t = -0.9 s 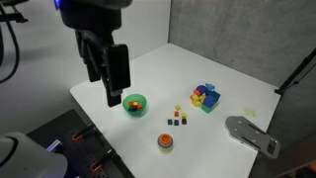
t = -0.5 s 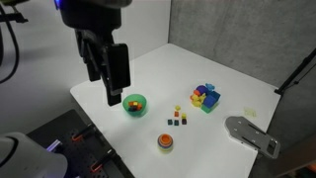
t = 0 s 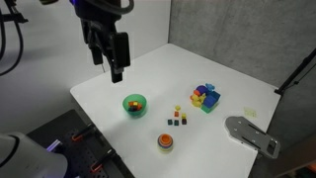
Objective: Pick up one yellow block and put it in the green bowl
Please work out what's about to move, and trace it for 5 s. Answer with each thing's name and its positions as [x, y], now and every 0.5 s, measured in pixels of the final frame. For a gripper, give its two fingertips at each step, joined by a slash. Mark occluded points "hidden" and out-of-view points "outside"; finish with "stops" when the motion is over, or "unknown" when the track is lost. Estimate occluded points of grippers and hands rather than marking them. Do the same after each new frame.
gripper: [115, 83]/[99, 66] [136, 75]/[123, 62] [154, 83]/[143, 72] [161, 89]/[151, 79] [165, 88]/[155, 78] [166, 89]/[156, 80] [170, 92]/[161, 83] [177, 98]/[168, 90] [181, 108]/[172, 99] [182, 110]/[174, 102] [181, 111]/[173, 102]

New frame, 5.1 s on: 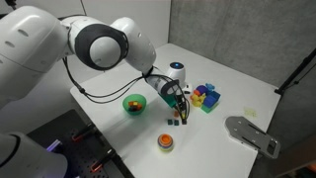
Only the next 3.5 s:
small yellow block: [178, 108] hidden hidden [173, 95] [156, 93] [150, 97] [145, 102] [141, 106]
gripper: [181, 111]/[173, 103] [179, 108]/[176, 104] [179, 104]/[177, 102] [176, 95]/[174, 93] [161, 95]/[158, 92] [140, 95]/[135, 91] [137, 94]/[128, 85] [141, 92]/[130, 84]

